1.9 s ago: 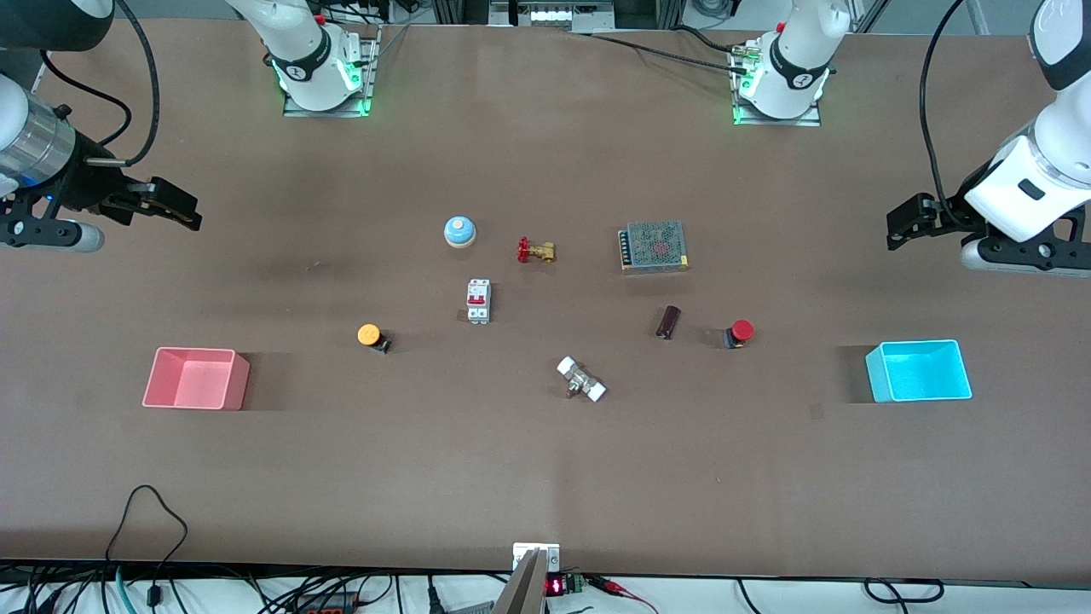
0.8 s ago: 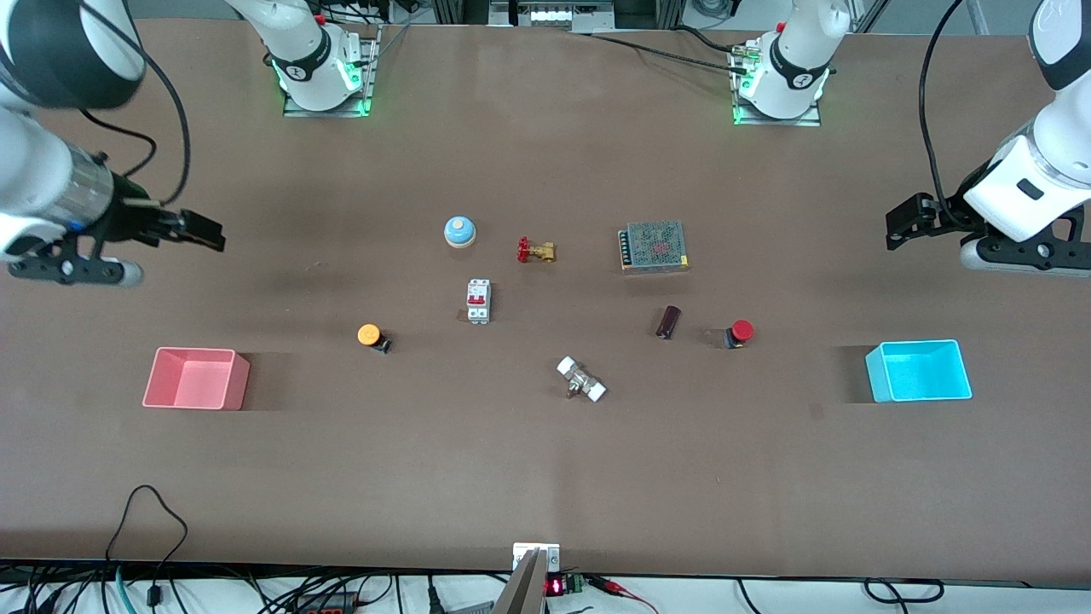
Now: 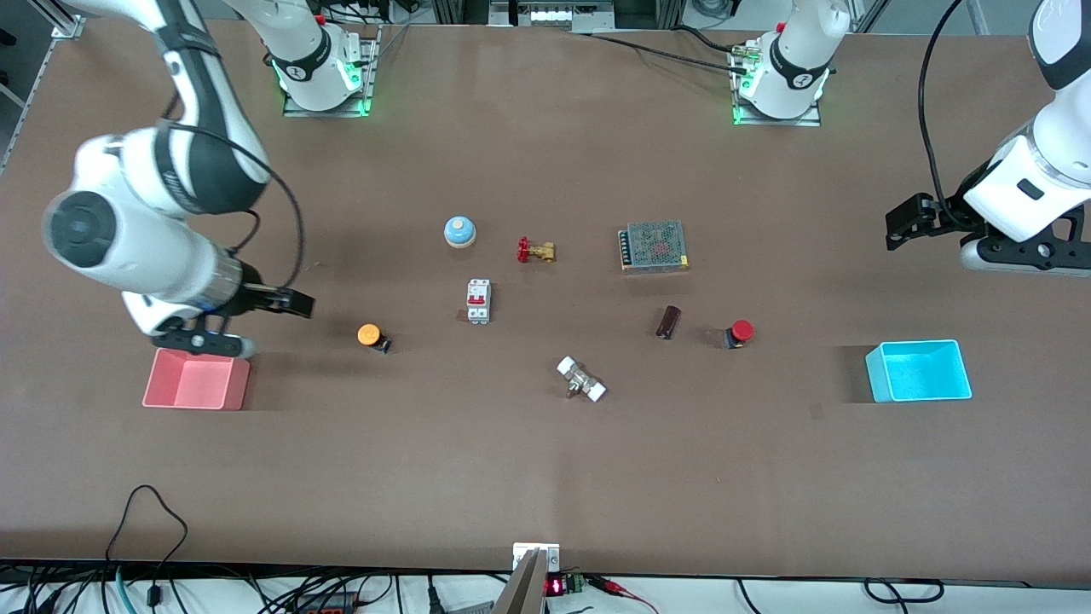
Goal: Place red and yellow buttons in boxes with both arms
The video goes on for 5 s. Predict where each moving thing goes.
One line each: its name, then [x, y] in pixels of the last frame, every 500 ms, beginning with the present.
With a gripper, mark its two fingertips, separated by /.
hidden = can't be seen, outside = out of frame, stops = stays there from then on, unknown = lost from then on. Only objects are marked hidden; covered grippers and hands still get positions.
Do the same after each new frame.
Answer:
yellow push button: [373, 338] [373, 338] [373, 338] [373, 338] [373, 338] [373, 338] [371, 338] [318, 341] [239, 345] [183, 353] [176, 364]
robot's left gripper: [890, 244]/[959, 249] [885, 245]/[953, 248] [860, 247]/[926, 251] [781, 295]/[836, 299] [716, 348]/[763, 345] [718, 344]/[765, 341] [703, 338]/[747, 334] [710, 337]/[753, 333] [723, 339]/[744, 337] [734, 343]/[751, 342] [843, 360]/[863, 361]
robot's right gripper: [257, 306]/[308, 313] [307, 318]/[354, 325] [338, 322]/[384, 329] [344, 330]/[388, 338] [349, 329]/[392, 340] [357, 332]/[388, 340] [365, 336]/[382, 340] [328, 339]/[346, 342] [207, 341]/[227, 341] [176, 346]/[195, 346] [173, 360]/[192, 359]

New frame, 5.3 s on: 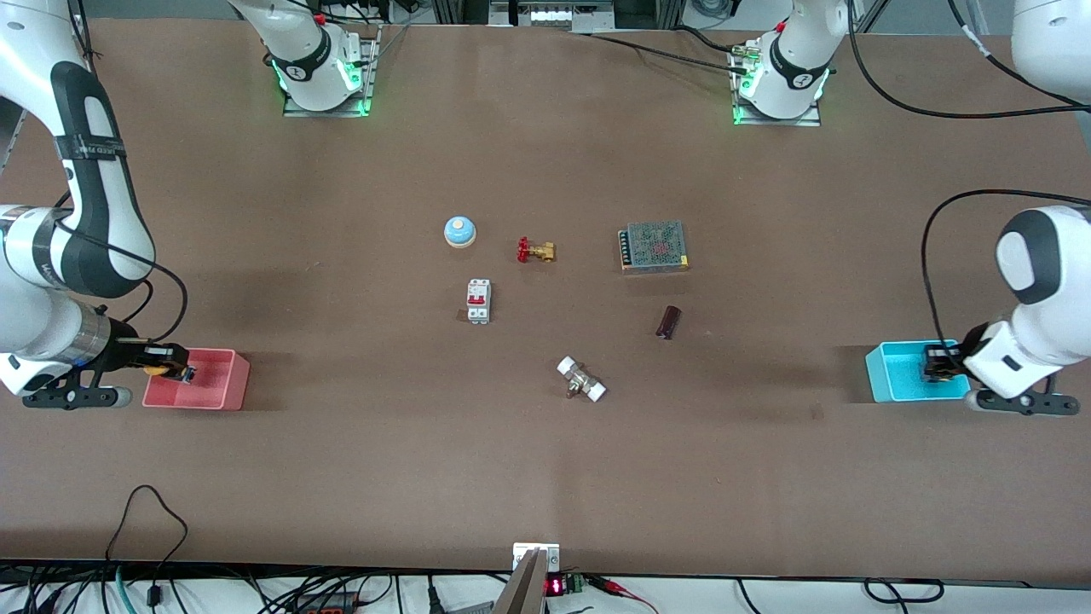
yellow push button: [169, 370] [173, 376] [181, 380] [195, 382] [202, 381] stops
red push button: [943, 365] [930, 368] [924, 370] stops
robot's left gripper: [927, 370]/[947, 371] [915, 373]/[933, 373] [914, 374]/[932, 374] [907, 374]/[924, 374] [901, 375]/[923, 375] [905, 377]/[953, 377] [926, 352]/[982, 356] [920, 280]/[986, 291] [894, 265]/[966, 276] [913, 244]/[986, 249] [913, 230]/[983, 239]
robot's right gripper: [164, 366]/[183, 366] [166, 372]/[185, 373] [174, 374]/[192, 375] [191, 380]/[208, 380] [197, 377]/[215, 378] [197, 377]/[217, 377] [190, 377]/[222, 377] [150, 357]/[199, 355] [136, 316]/[195, 308] [116, 249]/[182, 243] [121, 244]/[187, 241]

